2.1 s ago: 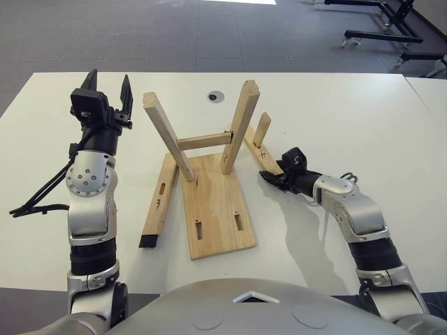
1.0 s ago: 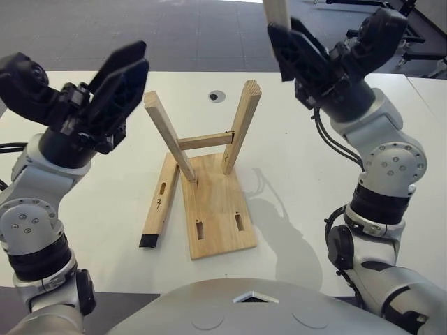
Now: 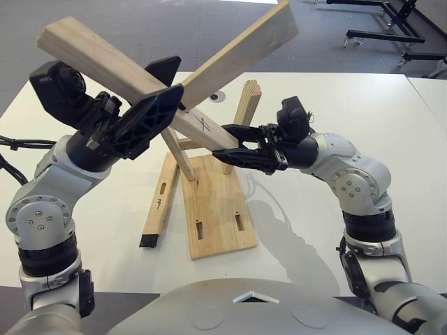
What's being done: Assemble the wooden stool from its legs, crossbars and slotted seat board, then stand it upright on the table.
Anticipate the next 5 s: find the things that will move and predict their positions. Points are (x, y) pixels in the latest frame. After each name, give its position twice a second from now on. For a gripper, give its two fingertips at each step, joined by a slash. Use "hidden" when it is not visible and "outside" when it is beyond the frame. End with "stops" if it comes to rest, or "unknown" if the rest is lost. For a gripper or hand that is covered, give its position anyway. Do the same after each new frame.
wooden stool seat with two legs and crossbar: (210, 172) (210, 172) (210, 172) (210, 172) (210, 172) (210, 172) (210, 171) (204, 165) (197, 152) (187, 143) (179, 137)
wooden leg with attached crossbar: (171, 87) (167, 94) (159, 96) (163, 132) (185, 180) (190, 197) (189, 202) (187, 195) (185, 190) (179, 180) (170, 173)
left gripper: (179, 57)/(182, 86) (171, 58)/(173, 76) (161, 59)/(161, 73) (172, 102)/(177, 120) (199, 158)/(210, 182) (203, 175)/(215, 200) (201, 181)/(214, 204) (197, 176)/(209, 197) (197, 171)/(207, 192) (186, 168)/(196, 191) (170, 163)/(182, 190)
right gripper: (212, 153)/(221, 126) (212, 158)/(220, 130) (222, 164)/(223, 134) (267, 103)/(274, 83) (288, 41)/(314, 36) (272, 56)/(299, 50) (259, 72)/(283, 64) (254, 72)/(278, 63) (251, 69)/(276, 61) (256, 64)/(281, 56) (263, 56)/(289, 51)

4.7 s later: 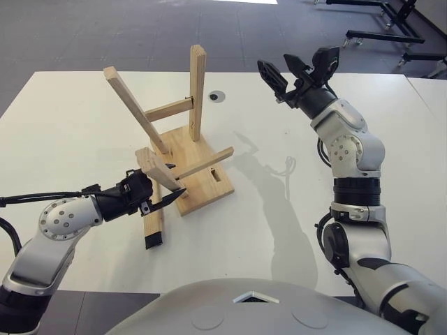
wooden stool seat with two legs and crossbar: (180, 138) (178, 137) (178, 138) (178, 139) (177, 139) (177, 139) (177, 139) (178, 139) (182, 139) (194, 137) (202, 136)
slotted wooden leg marked 3: (152, 200) (151, 200) (150, 200) (150, 200) (150, 200) (150, 201) (146, 202) (134, 201) (131, 191) (122, 163) (130, 92)
left gripper: (176, 165)/(186, 188) (166, 161)/(180, 191) (152, 171)/(169, 190) (139, 180)/(159, 190) (130, 191)/(154, 196) (132, 193)/(156, 198) (131, 196)/(156, 200) (121, 199)/(144, 202) (121, 190)/(141, 192) (112, 165)/(131, 168) (118, 90)/(145, 97)
right gripper: (258, 61)/(284, 54) (266, 52)/(293, 48) (271, 57)/(298, 54) (276, 62)/(303, 60) (282, 61)/(310, 60) (282, 65)/(310, 65) (284, 67)/(312, 68) (287, 65)/(314, 66) (284, 62)/(311, 63) (285, 57)/(313, 59) (277, 33)/(304, 34)

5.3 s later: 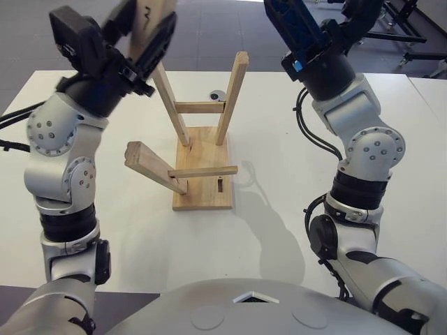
wooden stool seat with two legs and crossbar: (202, 136) (202, 136) (202, 136) (202, 137) (202, 137) (202, 137) (202, 137) (202, 136) (201, 137) (195, 135) (187, 137)
wooden leg with attached crossbar: (166, 168) (167, 167) (167, 167) (165, 167) (165, 167) (165, 167) (163, 167) (162, 166) (160, 167) (153, 165) (147, 166)
slotted wooden leg marked 3: (152, 10) (223, 52) (235, 61) (241, 61) (256, 92) (264, 136) (259, 159) (254, 162) (252, 163) (243, 162) (237, 163)
left gripper: (134, 0)/(174, 13) (198, 65)/(220, 86) (207, 82)/(226, 106) (176, 63)/(190, 81) (128, 62)/(143, 79) (105, 78)/(124, 95) (107, 87)/(125, 101) (111, 88)/(129, 102) (116, 84)/(133, 99) (123, 84)/(140, 99) (124, 85)/(141, 100)
right gripper: (264, 0)/(288, 0) (248, 20)/(239, 9) (241, 19)/(231, 9) (247, 26)/(241, 13) (248, 77)/(251, 59) (249, 137)/(254, 117) (244, 164)/(246, 142) (238, 168)/(240, 146) (236, 171)/(237, 149) (228, 169)/(229, 147) (219, 172)/(221, 150)

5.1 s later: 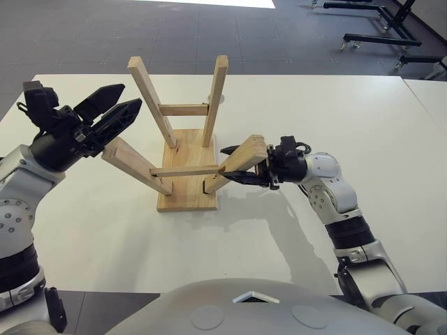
wooden stool seat with two legs and crossbar: (186, 138) (189, 138) (198, 137) (202, 136) (203, 134) (206, 133) (209, 133) (214, 131) (218, 129) (216, 125) (214, 124)
wooden leg with attached crossbar: (146, 167) (155, 167) (169, 167) (173, 163) (172, 159) (175, 157) (177, 155) (178, 154) (181, 153) (188, 151) (190, 149)
slotted wooden leg marked 3: (236, 164) (245, 163) (257, 159) (260, 158) (257, 157) (256, 155) (254, 154) (255, 156) (258, 155) (265, 144) (267, 141)
left gripper: (124, 85)/(141, 100) (130, 84)/(152, 100) (142, 81)/(167, 96) (146, 75)/(171, 89) (148, 71)/(171, 86) (154, 69)/(176, 84) (161, 67)/(180, 82) (161, 67)/(181, 83) (163, 68)/(184, 84) (175, 71)/(194, 89) (177, 70)/(197, 86)
right gripper: (218, 172)/(220, 151) (230, 172)/(229, 150) (245, 170)/(242, 148) (247, 167)/(245, 146) (243, 165)/(242, 144) (241, 162)/(240, 142) (239, 160)/(239, 140) (230, 170)/(231, 144) (228, 171)/(229, 137) (253, 131)/(254, 85) (260, 77)/(278, 28)

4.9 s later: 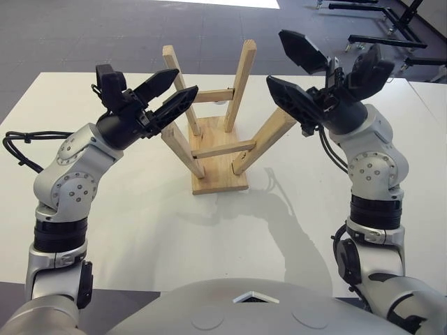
left gripper: (178, 70)/(198, 87) (174, 70)/(195, 86) (147, 58)/(170, 66) (118, 45)/(143, 48) (124, 47)/(146, 48) (127, 50)/(149, 53) (126, 55)/(149, 56) (122, 60)/(145, 62) (135, 85)/(156, 93) (146, 110)/(166, 123) (153, 110)/(171, 124)
right gripper: (267, 77)/(280, 31) (231, 73)/(272, 12) (221, 88)/(255, 22) (206, 116)/(231, 49) (210, 126)/(230, 72) (220, 134)/(233, 88) (216, 126)/(234, 76) (234, 70)/(277, 18) (290, 74)/(319, 51) (312, 102)/(324, 85) (300, 115)/(312, 93)

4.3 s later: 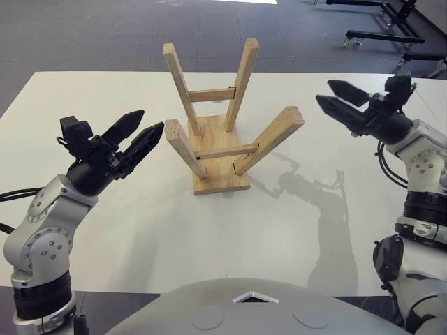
wooden stool seat with two legs and crossbar: (216, 123) (216, 122) (217, 121) (217, 120) (222, 117) (225, 116) (225, 116) (226, 118) (229, 113) stops
wooden leg with attached crossbar: (193, 149) (196, 147) (198, 146) (200, 144) (197, 140) (198, 137) (198, 137) (199, 138) (201, 132) stops
left gripper: (144, 110)/(163, 123) (150, 110)/(169, 124) (156, 110)/(174, 124) (163, 110)/(180, 125) (162, 114)/(177, 128) (112, 69)/(139, 80) (174, 24)/(198, 44) (216, 54)/(236, 75) (214, 42)/(237, 65) (125, 91)/(147, 103) (154, 93)/(174, 107)
right gripper: (316, 96)/(328, 81) (305, 110)/(317, 90) (293, 123)/(305, 99) (281, 137)/(293, 107) (279, 135)/(291, 105) (299, 94)/(309, 68) (291, 71)/(288, 31) (249, 114)/(254, 70) (275, 75)/(279, 40) (310, 104)/(323, 81) (297, 112)/(308, 87)

